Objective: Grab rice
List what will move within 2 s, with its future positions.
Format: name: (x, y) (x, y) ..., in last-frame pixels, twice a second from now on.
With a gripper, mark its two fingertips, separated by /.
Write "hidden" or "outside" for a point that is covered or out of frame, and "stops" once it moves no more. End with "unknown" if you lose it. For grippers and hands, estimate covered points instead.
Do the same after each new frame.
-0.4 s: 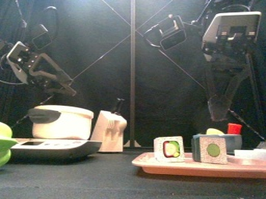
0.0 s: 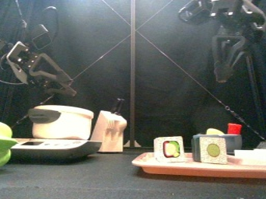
robot's left gripper: (74, 88)/(70, 78) (73, 89)/(70, 80) (73, 88)/(69, 78) (75, 82)/(68, 71) (75, 82)/(69, 71)
robot's right gripper: (224, 72)/(231, 75) outside outside outside outside

